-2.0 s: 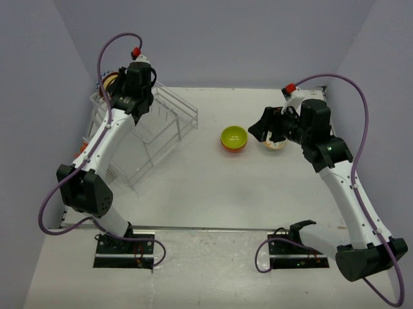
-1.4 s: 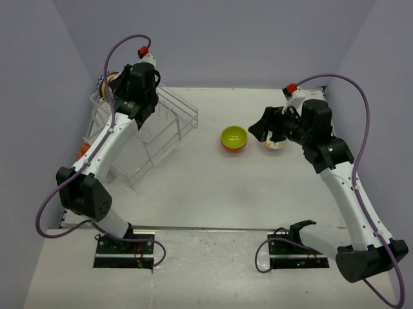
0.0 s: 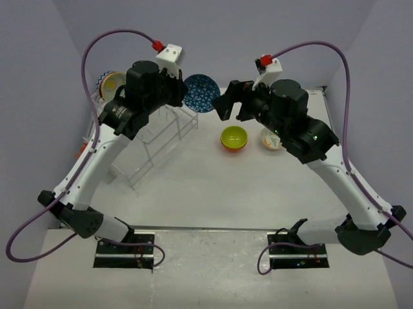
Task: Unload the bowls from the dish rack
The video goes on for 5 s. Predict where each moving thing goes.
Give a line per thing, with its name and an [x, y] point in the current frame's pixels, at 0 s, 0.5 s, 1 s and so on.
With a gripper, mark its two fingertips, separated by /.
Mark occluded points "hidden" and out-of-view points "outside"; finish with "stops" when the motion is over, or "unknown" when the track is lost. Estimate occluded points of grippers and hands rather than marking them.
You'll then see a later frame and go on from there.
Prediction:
blue patterned bowl: [201, 93] [216, 107] [239, 149] [241, 173] stops
robot's left gripper: [187, 88]/[187, 88] [203, 101]/[205, 101] [135, 84]/[165, 86] [121, 92]/[152, 93] [109, 93]/[140, 92] [96, 81]/[127, 85] [95, 73]/[121, 80] [95, 76]/[115, 80] [103, 79]/[112, 81] [104, 80]/[106, 81] [106, 82]/[107, 82]
robot's right gripper: [214, 101]/[238, 96] [229, 102]/[233, 102] [262, 149]/[264, 149] [248, 182]/[251, 182] [242, 176]/[252, 178] [253, 155]/[275, 158] [253, 152]/[275, 154] [253, 153]/[274, 154] [251, 152]/[272, 152] stops

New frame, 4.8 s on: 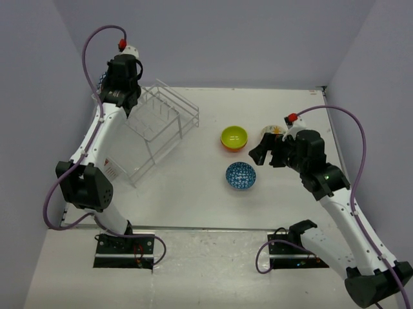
white bowl with yellow sun pattern: hidden hidden hidden hidden [176, 94] [220, 120] [225, 119] [258, 115] [281, 126] [277, 127] [276, 129]
robot's left gripper: [105, 81]/[106, 82] [108, 80]/[108, 80] [107, 79]/[108, 79] [111, 75]/[111, 75] [176, 91]/[176, 91] [206, 117]/[206, 117] [208, 116]/[208, 116] [173, 98]/[199, 103] [107, 93]/[137, 89] [105, 100]/[135, 98] [105, 104]/[135, 102]
robot's right gripper: [250, 152]/[271, 152] [250, 152]/[271, 151] [250, 152]/[271, 151] [247, 151]/[267, 149] [236, 123]/[257, 121] [238, 117]/[253, 116] [236, 118]/[237, 117] [273, 117]/[274, 117] [291, 134]/[292, 134] [286, 134]/[287, 134] [287, 134]/[287, 134]

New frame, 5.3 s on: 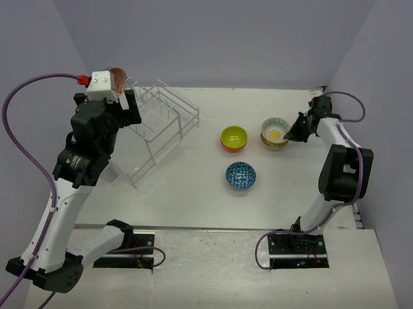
robot's left gripper: [104, 104]/[134, 102] [104, 105]/[135, 104] [107, 106]/[138, 105] [110, 101]/[140, 100] [72, 75]/[103, 70] [94, 73]/[120, 75] [91, 74]/[111, 76] [93, 77]/[102, 78] [95, 77]/[96, 77] [100, 73]/[100, 73] [100, 61]/[100, 61]
robot's right gripper: [285, 138]/[286, 138] [285, 139]/[286, 139] [283, 140]/[286, 143] [283, 134]/[295, 141] [266, 125]/[284, 131] [260, 125]/[276, 128] [260, 124]/[276, 127] [261, 124]/[277, 126] [261, 124]/[277, 126] [261, 124]/[277, 126] [258, 122]/[273, 124]

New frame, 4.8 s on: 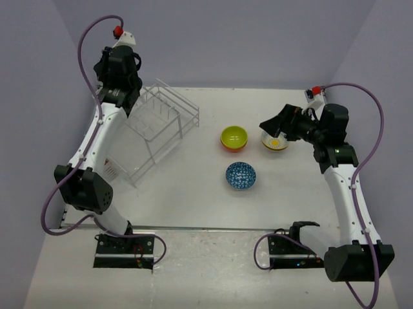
red patterned bowl: hidden hidden [221, 124] [234, 137] [247, 149] [245, 167] [242, 172] stops
robot's left gripper: [96, 67]/[96, 67] [157, 72]/[158, 72] [210, 120]/[210, 121] [207, 120]/[208, 120] [160, 102]/[188, 106] [131, 118]/[160, 124] [134, 133]/[161, 141] [134, 132]/[161, 140] [132, 132]/[160, 140] [133, 132]/[160, 140] [135, 136]/[162, 143]
robot's right gripper: [261, 124]/[277, 126] [235, 122]/[254, 119] [222, 123]/[244, 119] [233, 122]/[236, 122] [254, 147]/[256, 147] [253, 173]/[255, 173] [251, 175]/[253, 176] [248, 174]/[253, 174] [248, 171]/[257, 170] [255, 171]/[257, 171] [255, 171]/[255, 171]

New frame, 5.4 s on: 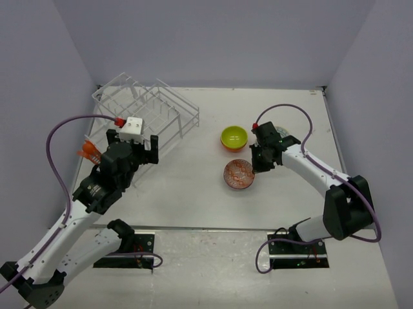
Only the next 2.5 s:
robot's left gripper: [129, 138]/[155, 142] [122, 136]/[149, 137] [102, 153]/[129, 146] [103, 160]/[129, 153] [106, 161]/[131, 154] [107, 161]/[132, 154]
robot's right gripper: [254, 172]/[254, 172] [250, 168]/[263, 168] [293, 143]/[319, 145] [305, 163]/[333, 166] [297, 163]/[325, 166] [296, 161]/[323, 165]

